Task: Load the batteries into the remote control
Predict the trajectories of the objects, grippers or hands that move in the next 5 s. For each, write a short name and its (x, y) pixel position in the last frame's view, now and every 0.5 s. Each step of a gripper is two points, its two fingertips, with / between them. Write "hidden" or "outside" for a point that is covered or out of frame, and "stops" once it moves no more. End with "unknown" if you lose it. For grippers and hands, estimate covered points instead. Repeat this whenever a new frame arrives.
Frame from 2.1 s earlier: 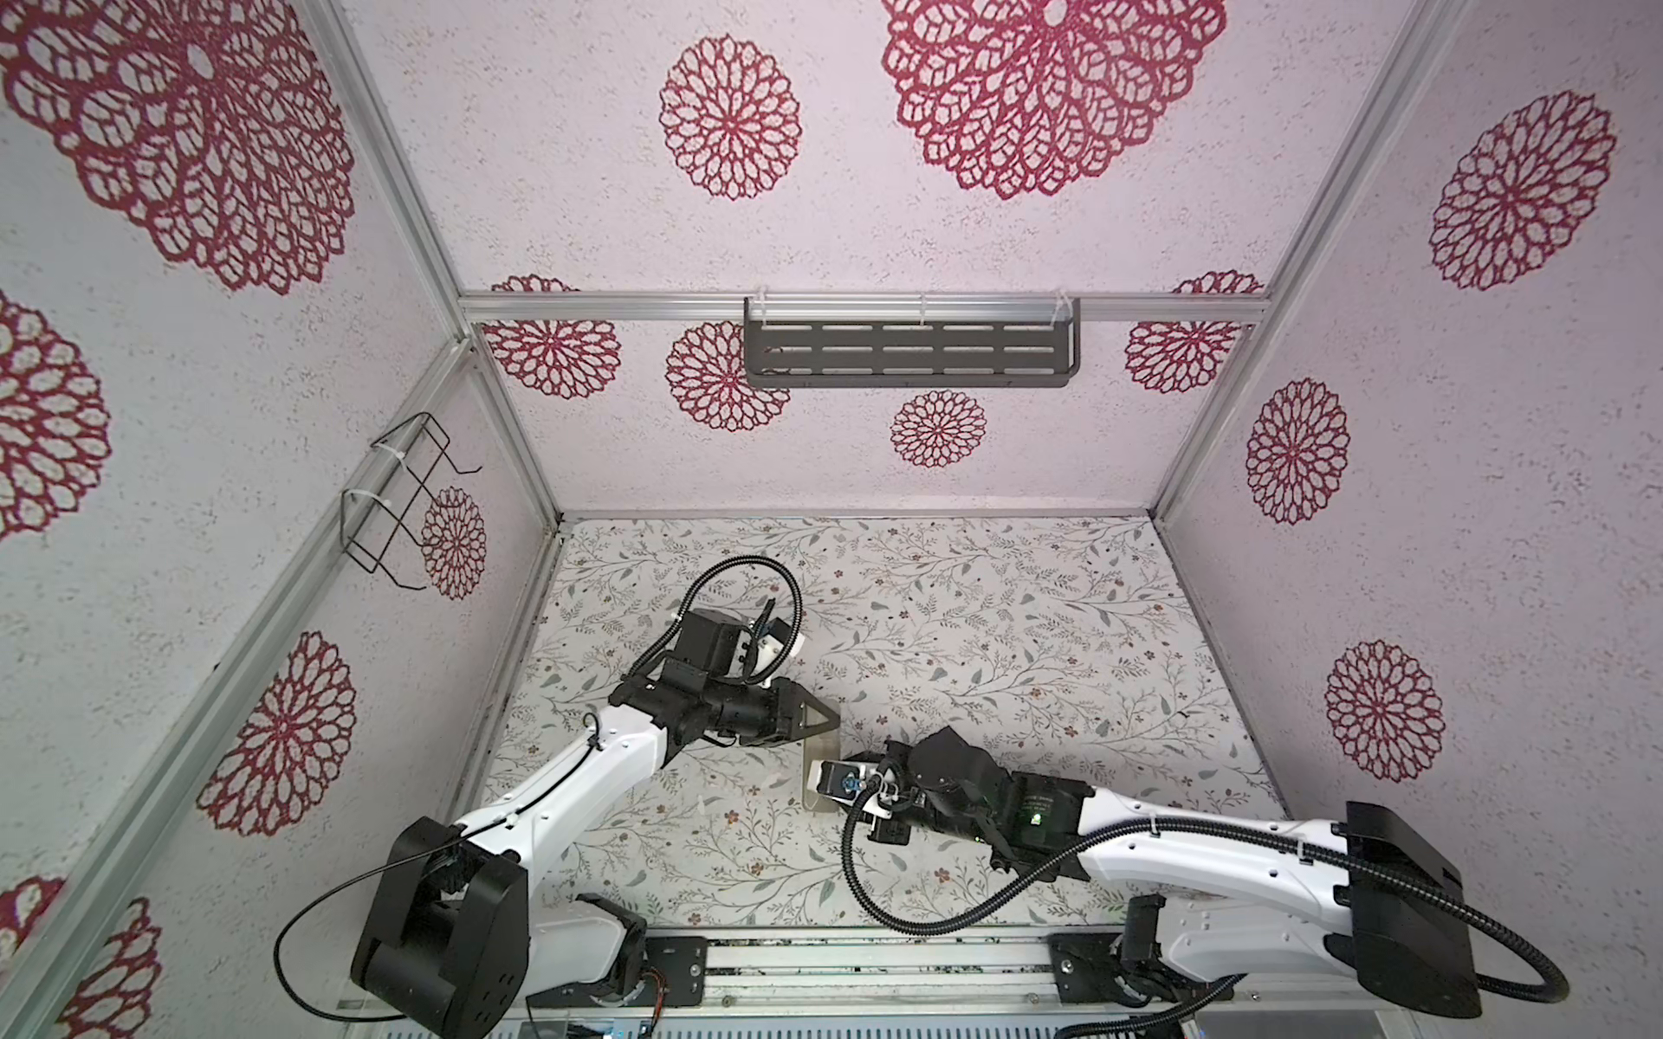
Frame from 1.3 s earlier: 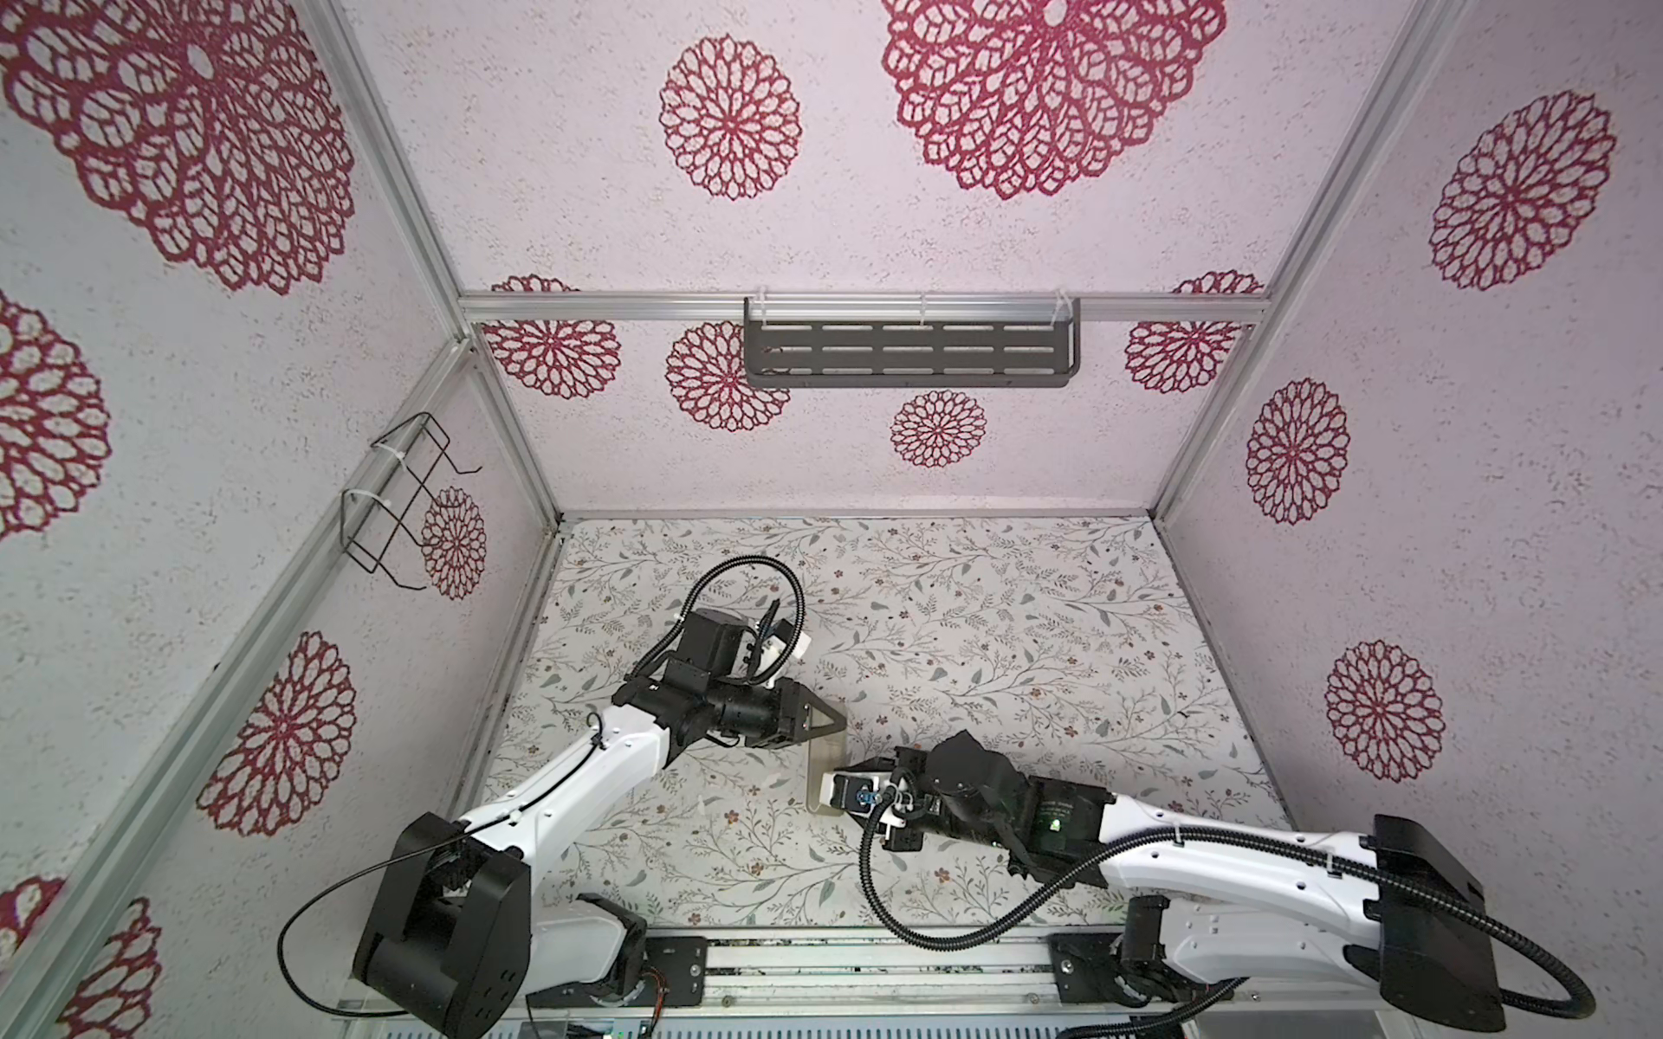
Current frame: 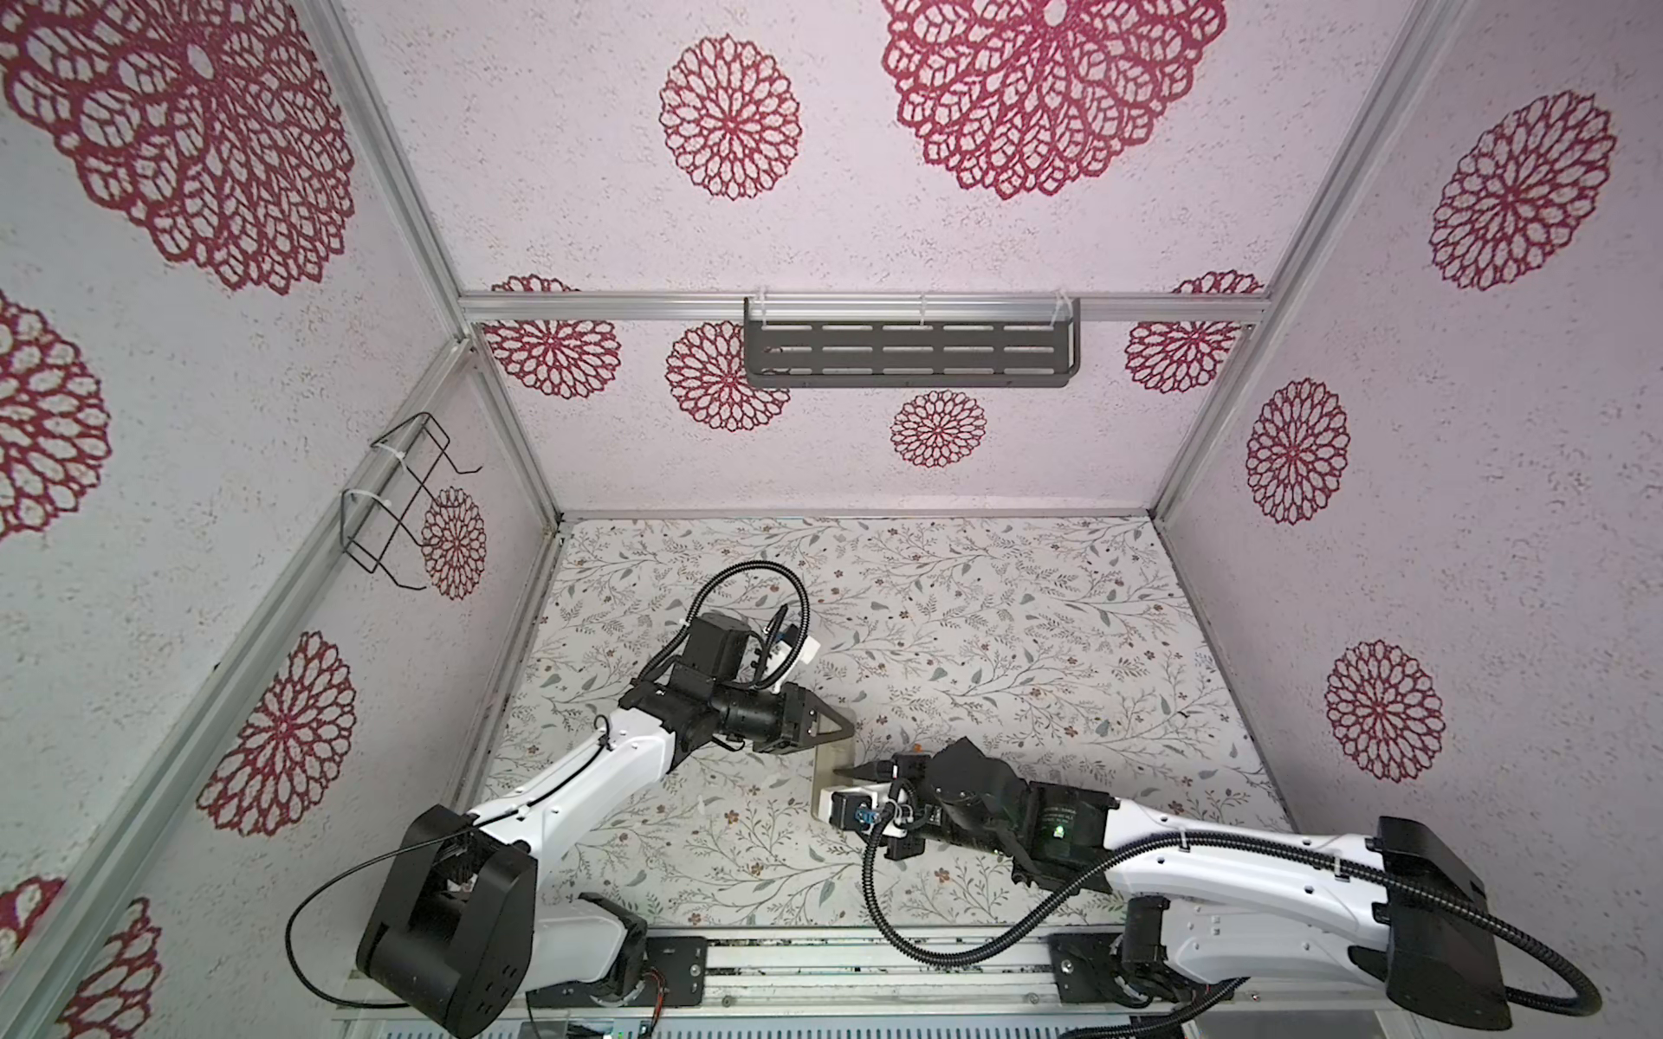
robot's right gripper: (832, 810)/(835, 776) (833, 809)/(836, 776) (836, 800)/(839, 772) (839, 791)/(842, 768) stops

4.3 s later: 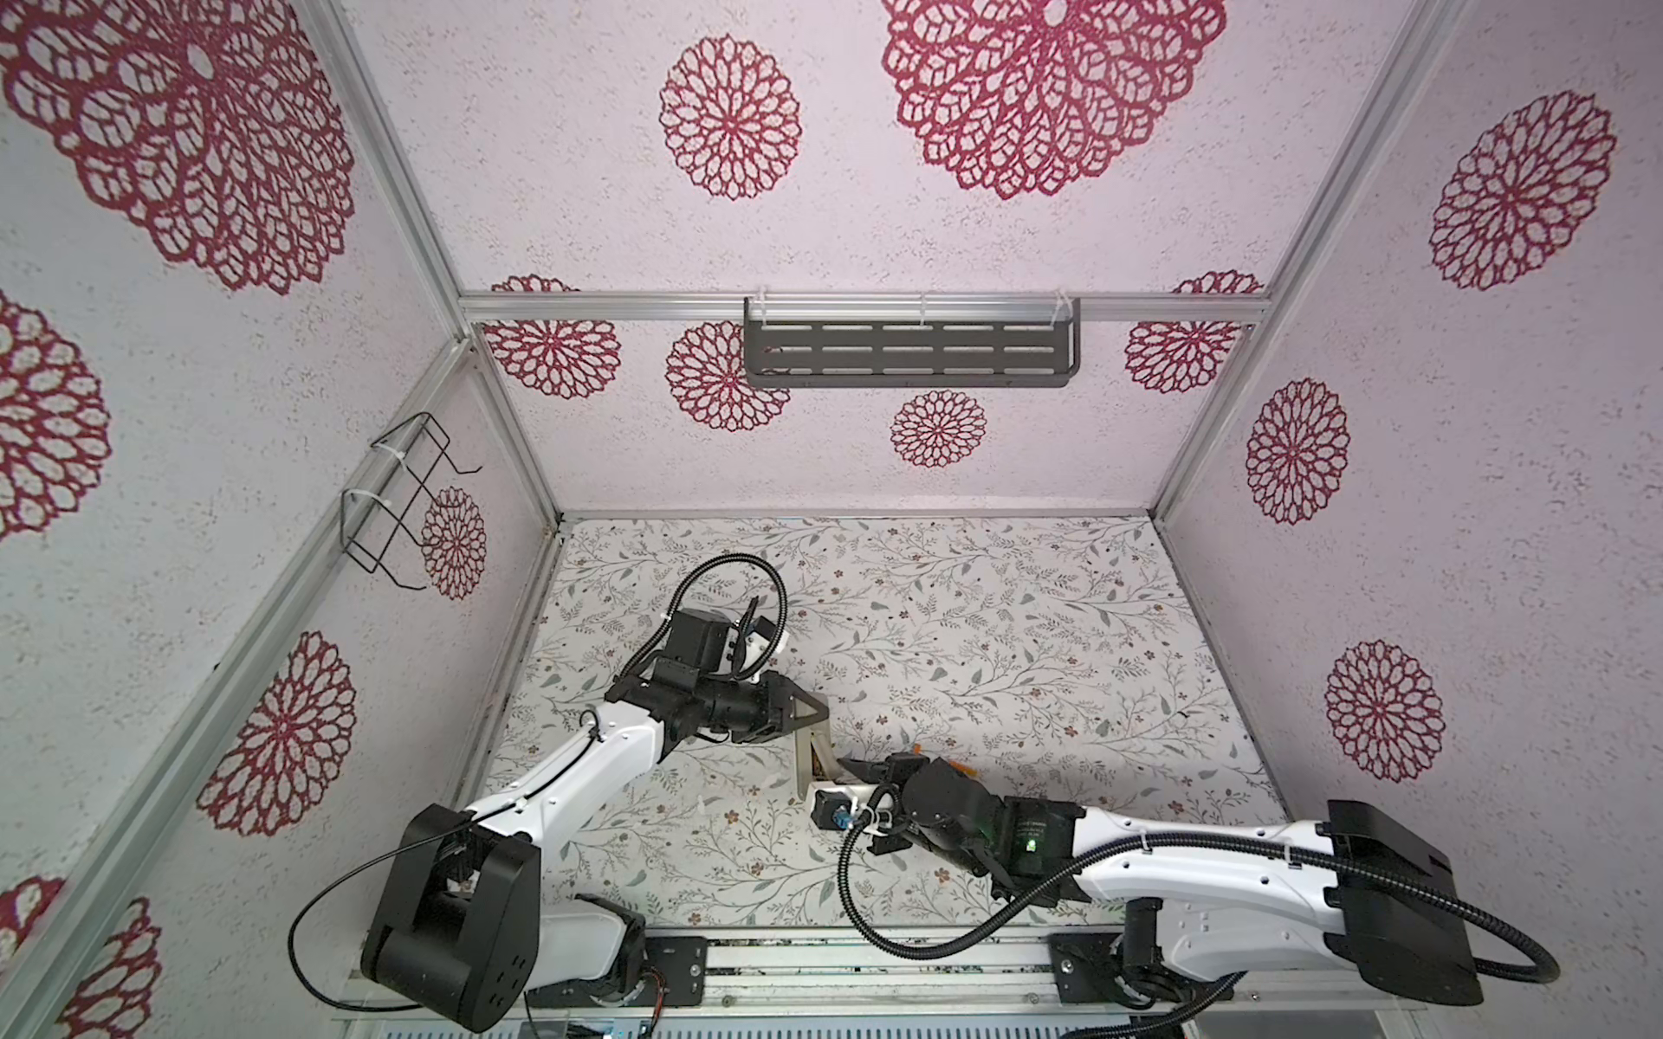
grey remote control: (813, 761) (813, 761) (813, 761) (812, 761) (806, 760) (793, 757) (781, 756) (774, 756) (780, 769) (797, 786) (812, 791)
robot's left gripper: (817, 718)/(826, 714) (817, 717)/(826, 712) (818, 717)/(827, 712) (817, 717)/(826, 712) (808, 723)/(818, 717) (790, 722)/(800, 715) (779, 724)/(789, 718) (768, 716)/(779, 710) (777, 729)/(789, 725) (799, 746)/(810, 744) (815, 743)/(826, 742)
robot's right gripper: (836, 784)/(841, 761) (836, 783)/(841, 759) (836, 784)/(841, 761) (836, 784)/(841, 760) (841, 783)/(846, 759) (848, 775)/(855, 753) (859, 766)/(867, 744) (881, 750)/(903, 724) (934, 745)/(959, 726) (961, 751)/(986, 733) (950, 760)/(971, 743)

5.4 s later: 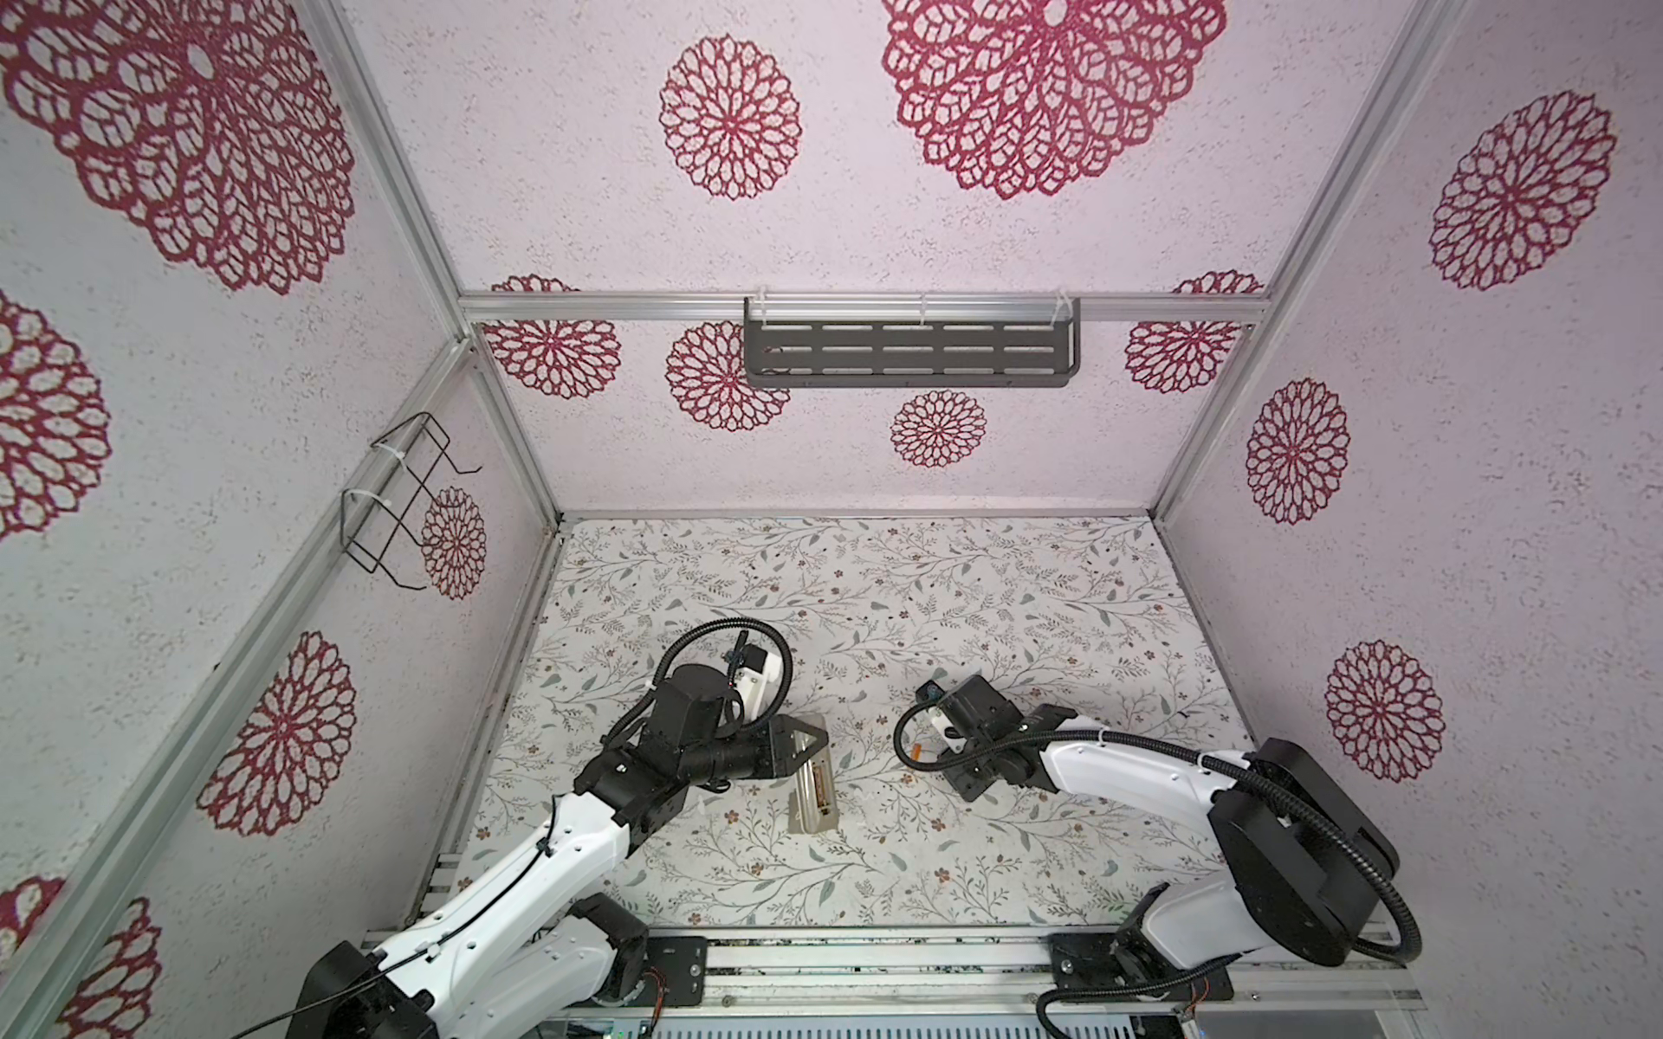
grey remote control: (813, 790) (813, 790) (813, 790) (820, 785) (823, 782) (824, 779) (790, 761) (803, 735) stops
orange battery: hidden hidden hidden hidden hidden hidden (681, 592) (639, 579) (616, 575) stops
robot's left gripper: (816, 741)/(827, 740) (816, 742)/(827, 740) (816, 740)/(827, 739) (820, 736)/(829, 736) (822, 732)/(831, 731) (818, 730)/(827, 729) (777, 721)/(788, 716) (793, 702)/(804, 696) (693, 620)/(744, 591) (578, 555)/(626, 529) (568, 580)/(611, 560)
robot's right gripper: (950, 769)/(968, 754) (953, 767)/(962, 759) (955, 763)/(959, 759) (951, 752)/(955, 749) (937, 735)/(940, 732) (883, 733)/(884, 732) (876, 731)/(888, 717) (882, 722)/(900, 704) (907, 704)/(926, 687) (882, 712)/(897, 694) (885, 701)/(901, 685)

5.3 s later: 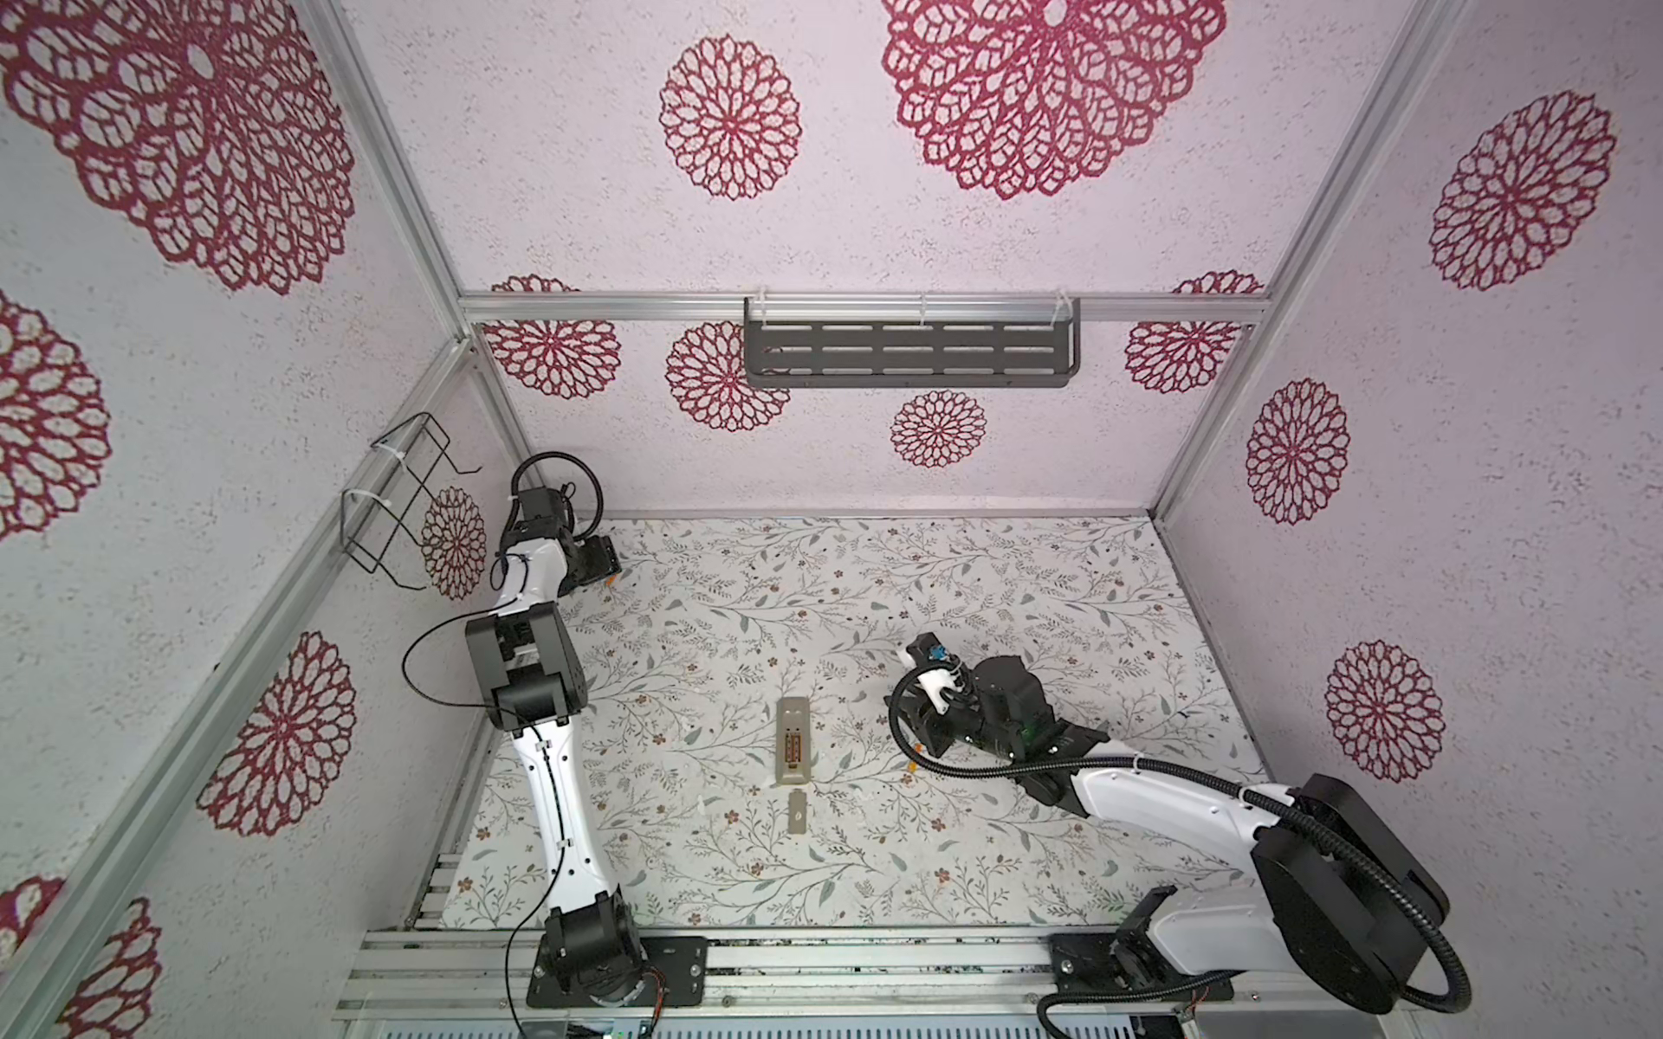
robot's left gripper: (581, 578)/(617, 562) (599, 576)/(627, 567) (610, 576)/(624, 573) (617, 576)/(623, 575) (663, 623)/(669, 621) (729, 653)/(735, 651) (817, 732)/(823, 731) (858, 770)/(865, 769) (859, 790)/(871, 789) (855, 789)/(877, 788) (822, 745)/(863, 736)
robot's right gripper: (886, 700)/(902, 683) (888, 694)/(904, 678) (897, 688)/(914, 672) (909, 681)/(927, 665) (921, 673)/(939, 657) (944, 696)/(964, 683) (961, 713)/(981, 703) (969, 716)/(990, 708) (972, 715)/(993, 707) (978, 717)/(1000, 710) (948, 709)/(999, 696)

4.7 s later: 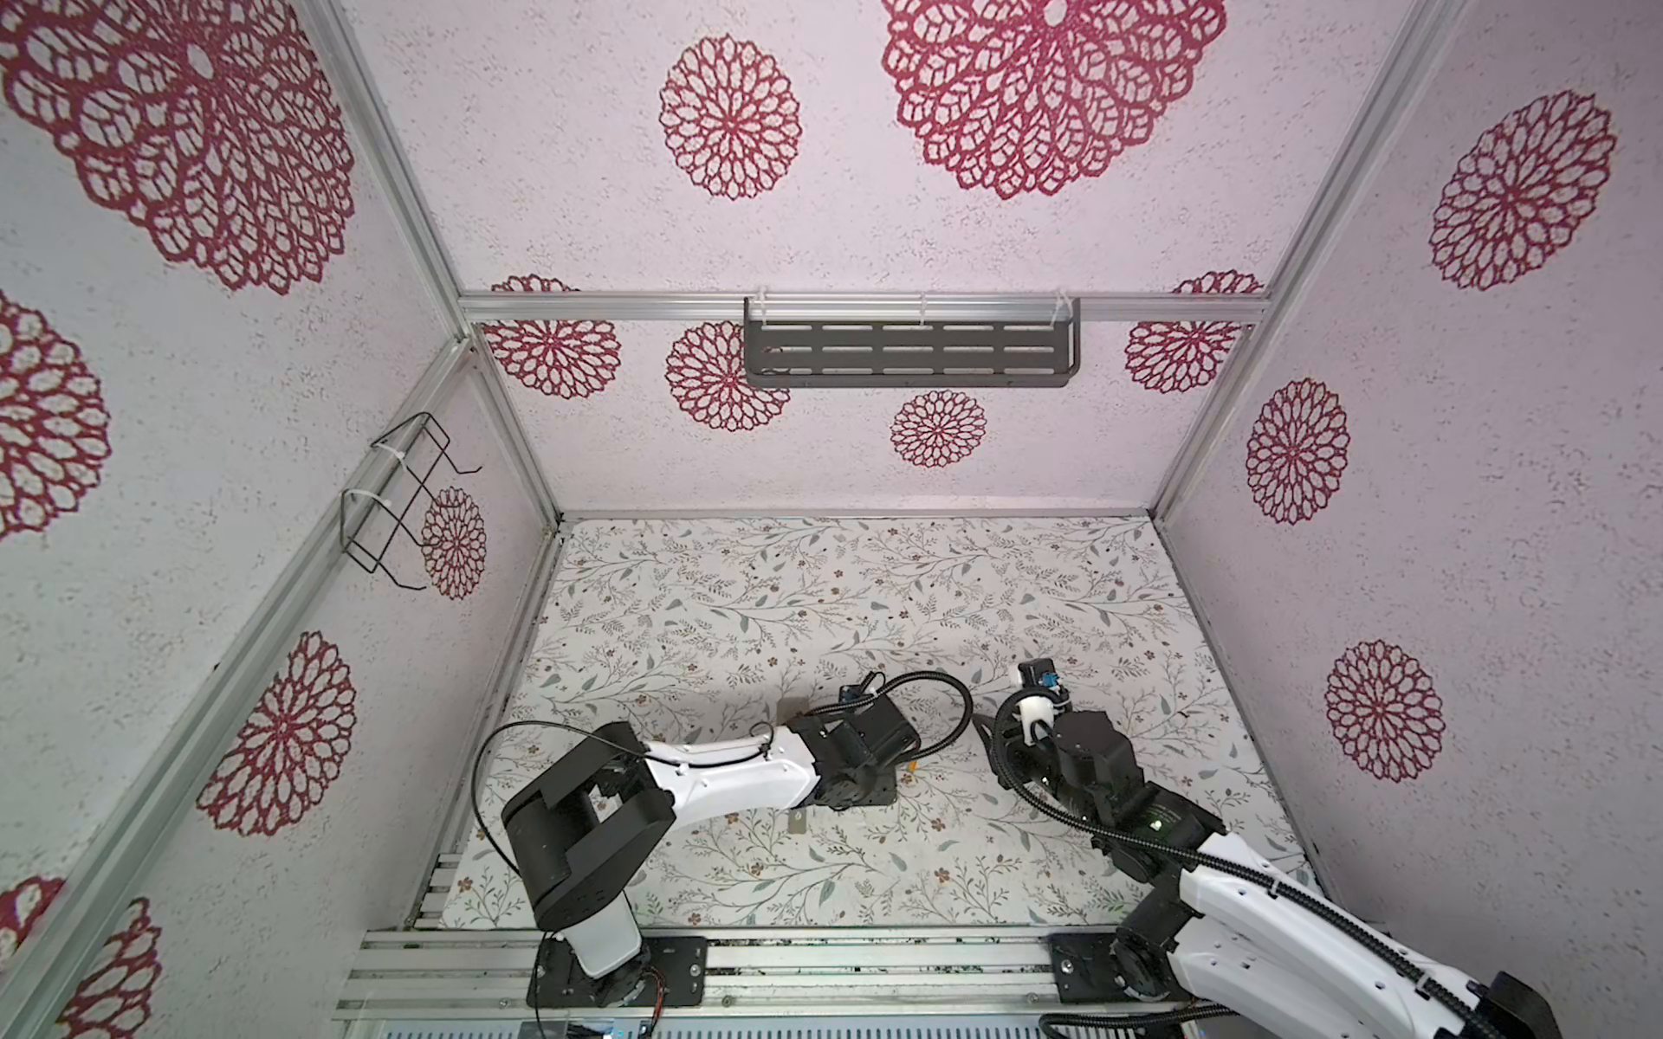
robot's left gripper: (856, 784)/(884, 782) (763, 722)/(817, 701) (694, 731)/(747, 698) (671, 736)/(720, 698) (664, 736)/(713, 700) (665, 739)/(715, 703) (693, 728)/(738, 697) (717, 711)/(757, 685) (752, 693)/(790, 679) (766, 688)/(795, 679) (772, 683)/(790, 677)
robot's right gripper: (974, 719)/(1002, 710) (915, 712)/(971, 695) (799, 724)/(857, 699) (769, 745)/(826, 717) (773, 772)/(828, 741) (786, 768)/(825, 747) (814, 768)/(842, 753) (819, 758)/(846, 740) (799, 747)/(823, 724) stops

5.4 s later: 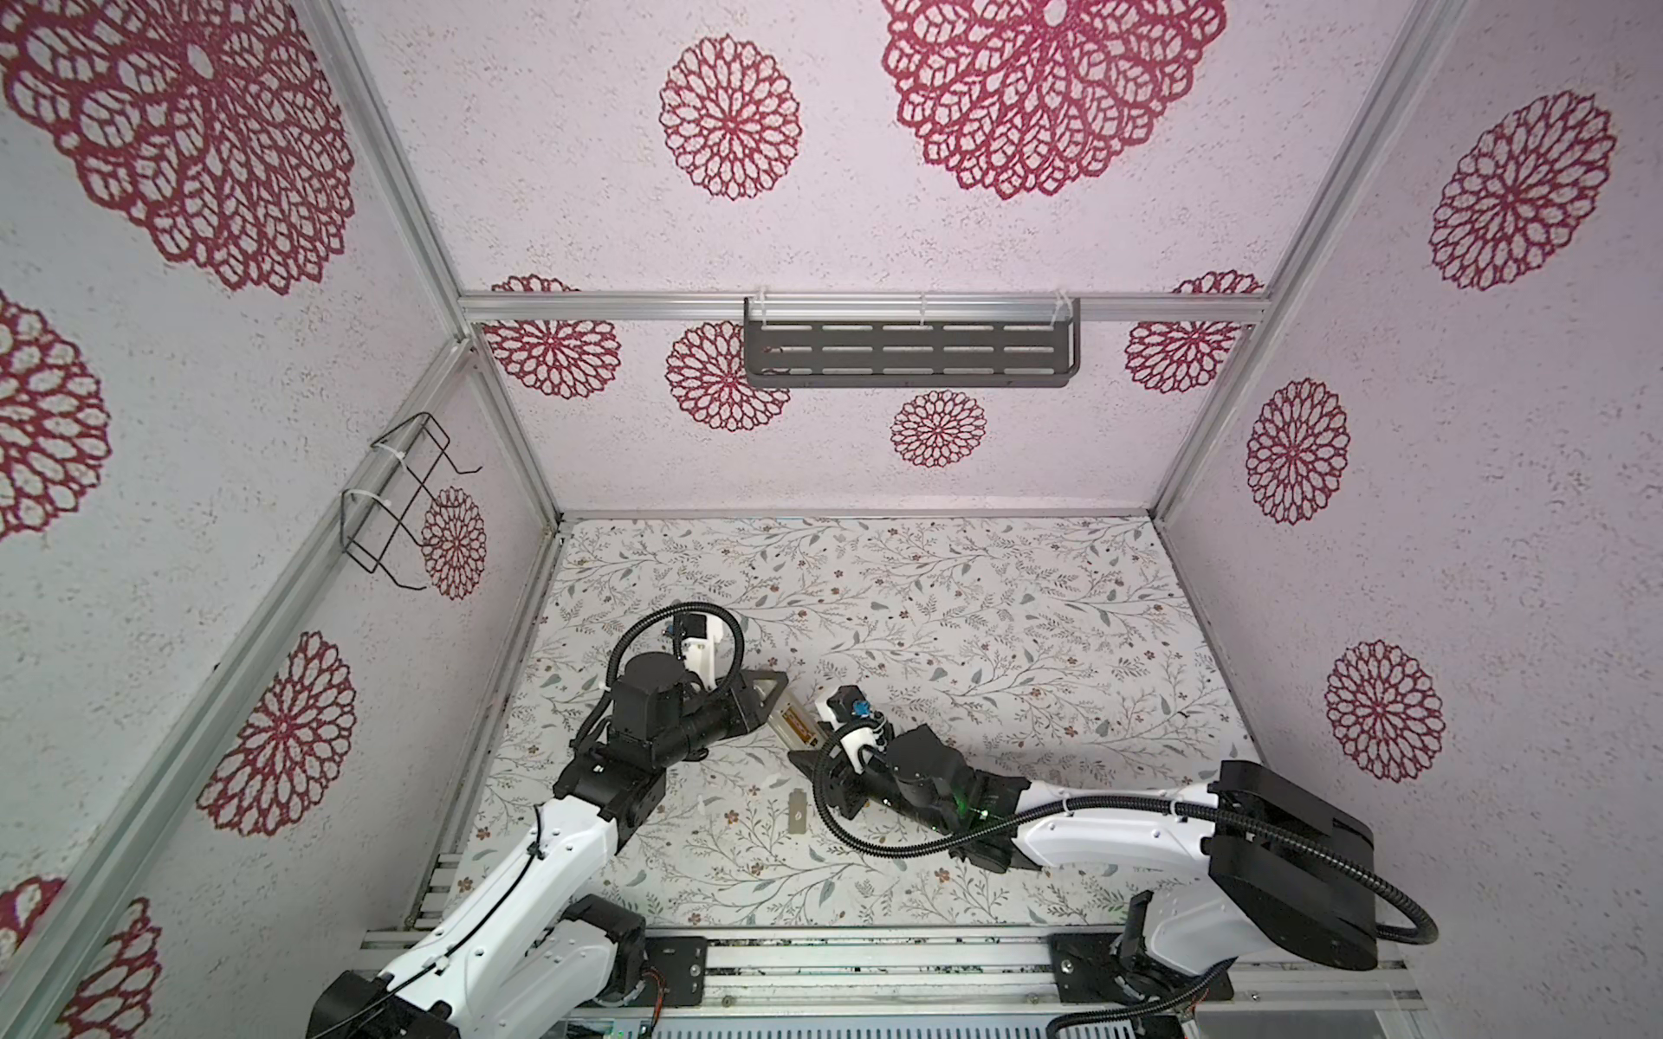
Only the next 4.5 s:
grey remote control: (795, 725) (793, 729) (778, 738) (772, 744) (779, 754) (793, 761) stops
robot's left gripper: (774, 683)/(787, 679) (777, 683)/(787, 680) (761, 692)/(773, 688) (756, 701)/(768, 697) (759, 718)/(769, 714) (775, 716)/(784, 714) stops
robot's right gripper: (792, 755)/(815, 729) (791, 761)/(816, 735) (811, 744)/(853, 712) (898, 725)/(941, 712) (872, 748)/(904, 736) (885, 752)/(912, 741) (912, 745)/(938, 737) (912, 745)/(934, 740) stops

